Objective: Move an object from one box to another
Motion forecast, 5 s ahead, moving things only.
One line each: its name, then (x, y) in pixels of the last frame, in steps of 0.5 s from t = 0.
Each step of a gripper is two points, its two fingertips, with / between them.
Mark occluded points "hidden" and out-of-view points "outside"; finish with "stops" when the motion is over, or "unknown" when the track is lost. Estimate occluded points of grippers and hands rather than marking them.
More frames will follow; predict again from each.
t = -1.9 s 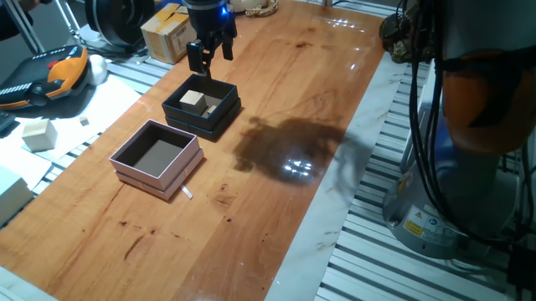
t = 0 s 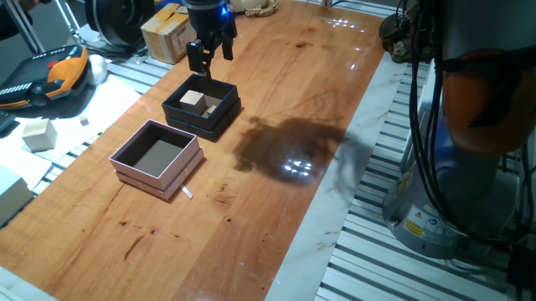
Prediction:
gripper: (208, 79)/(228, 58) (208, 79)/(228, 58) (210, 76)/(223, 61) (212, 76)/(218, 69) (212, 74)/(212, 74) (210, 74)/(210, 74) (209, 78)/(209, 78) (208, 74)/(208, 74) (202, 74)/(202, 74) stops

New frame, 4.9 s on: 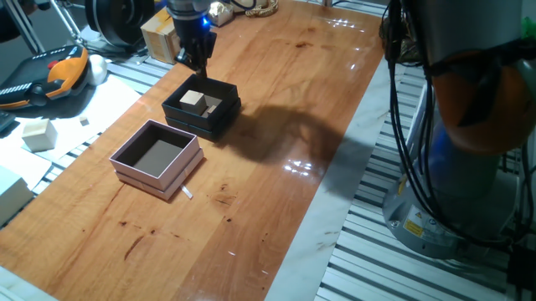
gripper: (201, 75)/(201, 75) (201, 75)/(201, 75) (198, 79)/(198, 79) (196, 79)/(196, 79) (194, 83)/(194, 83) (193, 85)/(193, 85) (193, 87)/(193, 87) (192, 92)/(194, 89) (189, 96)/(198, 86) (185, 101)/(201, 84) (184, 103)/(202, 85)

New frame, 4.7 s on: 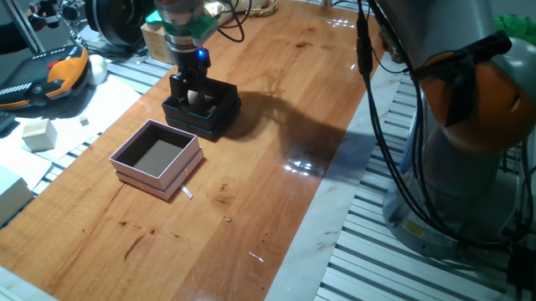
large wooden cube: (193, 103) (193, 103) (193, 103) (193, 103) (193, 103) (194, 103) (194, 102) (194, 97) (194, 92) (191, 90) (185, 89)
gripper: (184, 102)/(201, 84) (184, 104)/(202, 85) (185, 105)/(202, 87) (185, 106)/(202, 88) (187, 106)/(201, 91) (187, 106)/(200, 91) (189, 102)/(198, 92) (189, 98)/(197, 89) (190, 92)/(199, 82) (187, 86)/(198, 76) (175, 87)/(187, 76)

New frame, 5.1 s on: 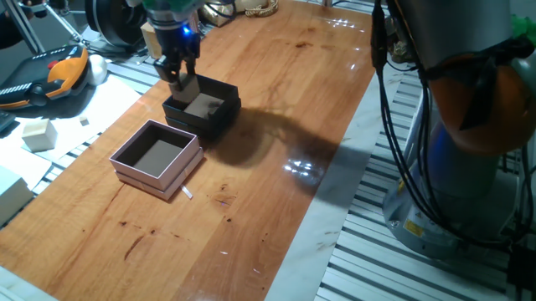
large wooden cube: (184, 89) (176, 96) (173, 101) (174, 101) (165, 108) (160, 122) (156, 138) (156, 146) (157, 151) (158, 155) (158, 157)
gripper: (177, 87)/(189, 76) (170, 94)/(183, 83) (167, 98)/(180, 86) (168, 98)/(180, 86) (163, 102)/(176, 90) (151, 124)/(165, 111) (147, 136)/(161, 123) (147, 145)/(161, 131) (149, 151)/(162, 138) (151, 156)/(164, 143) (151, 158)/(164, 145)

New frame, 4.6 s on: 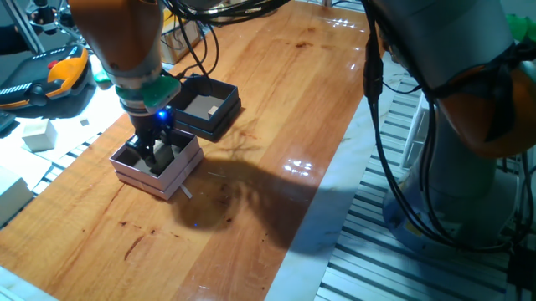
gripper: (151, 157)/(164, 144) (151, 159)/(164, 145) (152, 160)/(165, 147) (152, 160)/(165, 147) (148, 162)/(166, 143) (143, 153)/(166, 132) (153, 132)/(165, 121) (171, 115)/(172, 113) (190, 106)/(190, 106) (203, 93)/(203, 93) (209, 90)/(209, 90)

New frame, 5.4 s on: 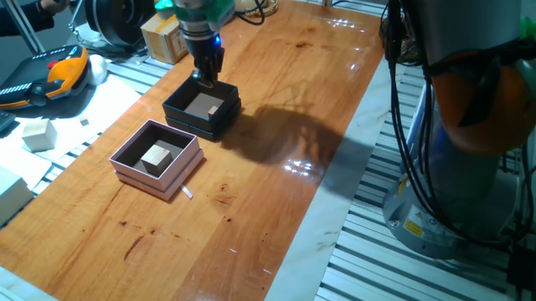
gripper: (213, 89)/(213, 89) (216, 88)/(216, 88) (216, 88)/(216, 88) (216, 87)/(216, 87) (217, 89)/(217, 89) (215, 94)/(215, 94) (213, 100)/(217, 96) (209, 108)/(219, 96) (207, 115)/(220, 99) stops

